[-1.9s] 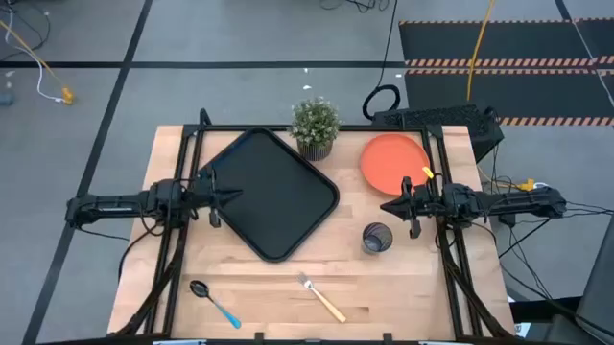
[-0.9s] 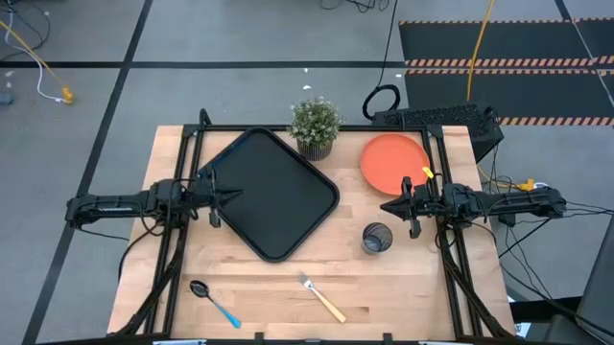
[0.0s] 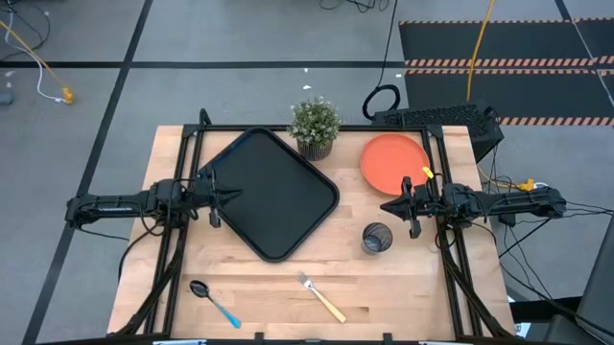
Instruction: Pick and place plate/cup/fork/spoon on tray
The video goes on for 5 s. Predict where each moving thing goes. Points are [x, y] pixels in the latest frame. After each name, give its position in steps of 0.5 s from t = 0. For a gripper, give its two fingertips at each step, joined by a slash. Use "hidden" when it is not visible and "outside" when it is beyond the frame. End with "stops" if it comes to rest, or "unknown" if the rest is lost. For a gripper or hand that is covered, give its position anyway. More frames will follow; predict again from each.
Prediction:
robot's left gripper: [242, 191]/[243, 193] [242, 191]/[243, 193] [242, 191]/[243, 193] [242, 190]/[242, 191] [242, 195]/[242, 197] [238, 195]/[237, 197] [250, 217]/[250, 219] [256, 228]/[256, 229] [271, 226]/[271, 228] [261, 250]/[261, 252] [252, 269]/[245, 280]

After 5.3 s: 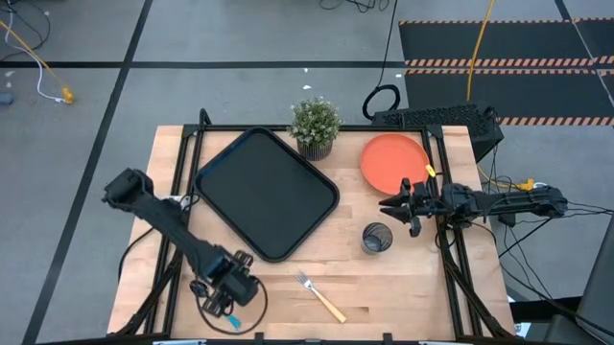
spoon with blue handle: [215, 304] [215, 304] [215, 303] [216, 301] hidden hidden [275, 201] [277, 217] [281, 217] [287, 213] [289, 217]
robot's left gripper: [239, 284]/[230, 300] [221, 297]/[210, 313] [220, 294]/[210, 308] [214, 301]/[213, 301] [223, 271]/[223, 271] [251, 222]/[251, 222] [268, 206]/[268, 206] [272, 215]/[272, 215] [285, 205]/[285, 205] [286, 203]/[286, 203] [287, 211]/[283, 209]

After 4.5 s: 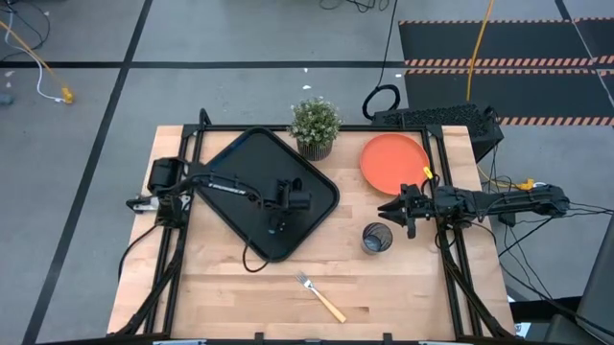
robot's left gripper: [286, 203]/[286, 203] [287, 211]/[283, 209] [290, 208]/[284, 209] [303, 205]/[304, 211] [296, 208]/[299, 213] [297, 205]/[300, 210] [294, 211]/[297, 215] [290, 215]/[293, 219] [290, 213]/[293, 217] stops

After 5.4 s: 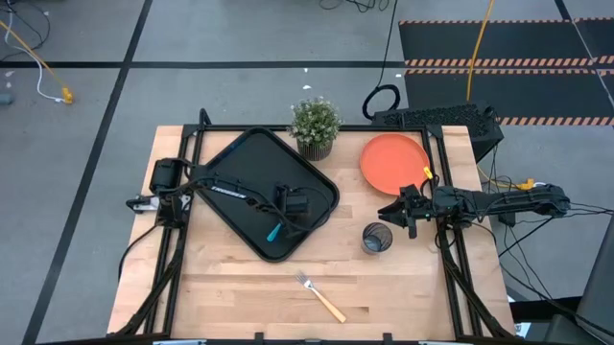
robot's left gripper: [288, 208]/[290, 213] [290, 207]/[291, 213] [291, 206]/[291, 212] [292, 209]/[292, 215] [292, 209]/[292, 215] [295, 205]/[295, 210] [294, 203]/[295, 209] [295, 198]/[296, 204] [301, 223]/[301, 229] [308, 250]/[311, 255] [315, 260]/[316, 266]

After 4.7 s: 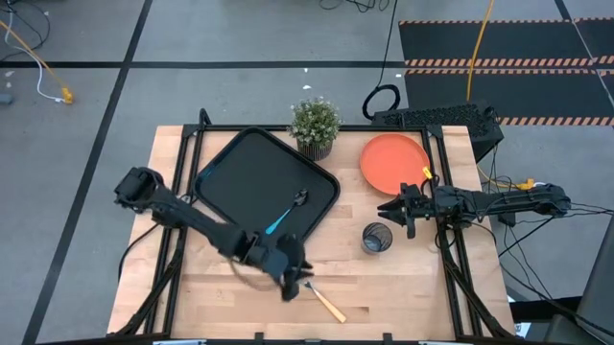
robot's left gripper: [313, 268]/[313, 274] [328, 247]/[329, 254] [327, 211]/[328, 218] [294, 198]/[295, 205] [271, 192]/[271, 199] [260, 197]/[260, 204] [261, 206]/[260, 213] stops
robot's right gripper: [378, 214]/[378, 209] [397, 230]/[392, 224] [399, 220]/[395, 213] [378, 211]/[376, 203] [325, 236]/[325, 228] [310, 261]/[313, 255] [308, 294]/[312, 290] [315, 306]/[319, 301] [315, 305]/[318, 300] [318, 303]/[320, 300] [316, 297]/[320, 291]

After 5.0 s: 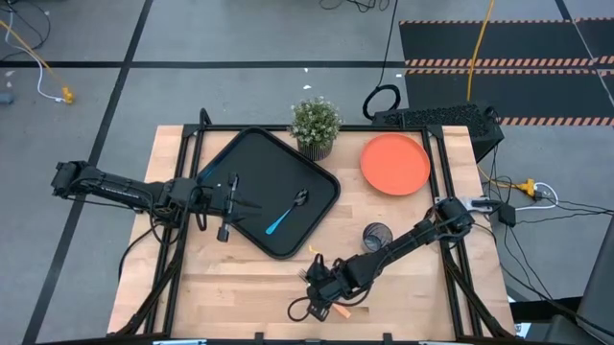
fork with wooden handle: [324, 294] [324, 294] [326, 291] [321, 271] [309, 240] [301, 215] [309, 212] [302, 215] [303, 216] stops
robot's left gripper: [261, 208]/[260, 215] [261, 208]/[260, 215] [261, 208]/[260, 215] [261, 209]/[260, 215] [261, 208]/[260, 215] [261, 208]/[260, 215] [262, 204]/[261, 211] [261, 196]/[261, 203] [257, 185]/[259, 192] stops
robot's right gripper: [316, 297]/[320, 291] [320, 295]/[324, 288] [332, 288]/[332, 287] [319, 270]/[319, 269] [295, 225]/[296, 224] [302, 208]/[302, 208] [309, 207]/[310, 207] [299, 209]/[300, 209] [301, 211]/[302, 212] [306, 216]/[306, 216] [299, 218]/[300, 219]

